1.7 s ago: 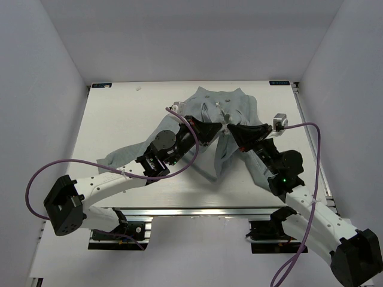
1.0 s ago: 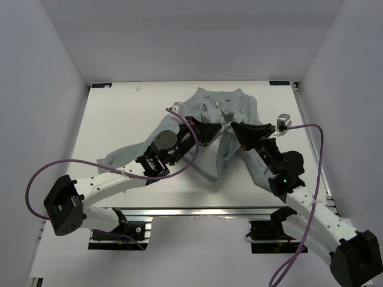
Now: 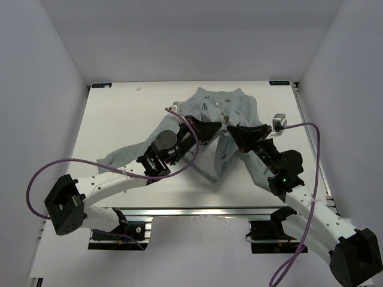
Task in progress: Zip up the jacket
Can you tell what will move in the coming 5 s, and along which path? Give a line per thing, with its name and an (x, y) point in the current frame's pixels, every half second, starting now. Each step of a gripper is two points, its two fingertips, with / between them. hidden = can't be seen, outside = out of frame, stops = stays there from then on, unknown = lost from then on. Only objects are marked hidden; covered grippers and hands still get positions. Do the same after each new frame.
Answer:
grey zip-up jacket: (209, 136) (209, 136) (209, 136) (210, 136) (210, 136) (210, 138) (211, 141) (211, 143) stops
robot's left gripper: (221, 123)/(221, 123) (221, 123)/(221, 123) (223, 123)/(223, 123) (226, 123)/(226, 123) (229, 125)/(229, 125) (225, 135)/(225, 135) (221, 154)/(221, 154) (216, 167)/(216, 167) (212, 176)/(212, 176) (210, 176)/(210, 176) (209, 178)/(209, 178)
robot's right gripper: (228, 125)/(228, 125) (229, 124)/(229, 124) (231, 122)/(231, 122) (233, 120)/(233, 120) (233, 119)/(233, 119) (229, 124)/(229, 124) (226, 146)/(226, 146) (224, 157)/(226, 157) (226, 166)/(234, 164) (211, 184)/(222, 180) (202, 187)/(219, 180)

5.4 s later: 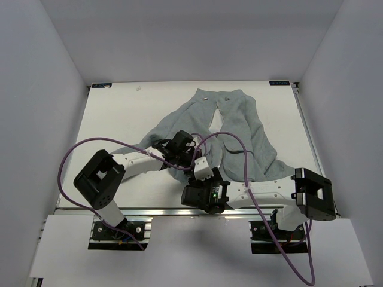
robot's left gripper: (209, 178)/(209, 178) (209, 178)/(209, 178) (208, 178)/(208, 178) (208, 179)/(208, 179) (205, 182)/(205, 182) (204, 177)/(204, 177) (197, 173)/(211, 176) (194, 160)/(209, 171) (196, 155)/(212, 170) (200, 152)/(214, 167) (207, 153)/(218, 165)
robot's right gripper: (203, 186)/(217, 181) (205, 186)/(215, 182) (210, 185)/(214, 183) (212, 184)/(212, 184) (210, 181)/(210, 181) (210, 174)/(210, 174) (212, 169)/(212, 169) (217, 160)/(217, 160) (213, 158)/(213, 158) (214, 156)/(214, 156) (215, 155)/(215, 155)

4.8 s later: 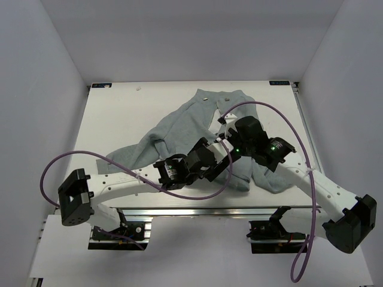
robot's left gripper: (204, 151)/(218, 165) (207, 154)/(219, 168) (209, 159)/(214, 164) (209, 160)/(209, 160) (201, 162)/(201, 162) (200, 164)/(200, 164) (200, 165)/(206, 171) (199, 157)/(214, 172) (209, 159)/(210, 159) (209, 159)/(209, 159) (200, 169)/(200, 169)
robot's right gripper: (215, 156)/(215, 156) (216, 152)/(216, 152) (217, 152)/(217, 152) (216, 151)/(216, 151) (208, 150)/(208, 150) (207, 152)/(207, 152) (214, 155)/(214, 155) (214, 158)/(214, 158) (214, 156)/(214, 156) (215, 148)/(215, 148) (227, 109)/(227, 109)

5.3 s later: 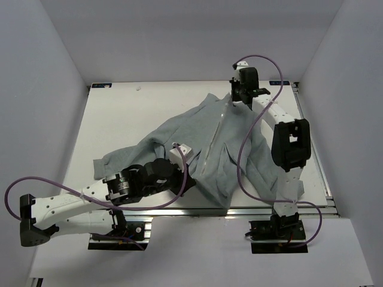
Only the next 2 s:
robot's left gripper: (196, 182)/(196, 182) (190, 178)/(190, 178) (177, 201)/(196, 205) (147, 138)/(167, 129) (121, 122)/(137, 111)
robot's right gripper: (234, 95)/(234, 95) (229, 88)/(229, 88) (237, 87)/(253, 88) (255, 98)/(273, 102) (266, 115)/(285, 121)

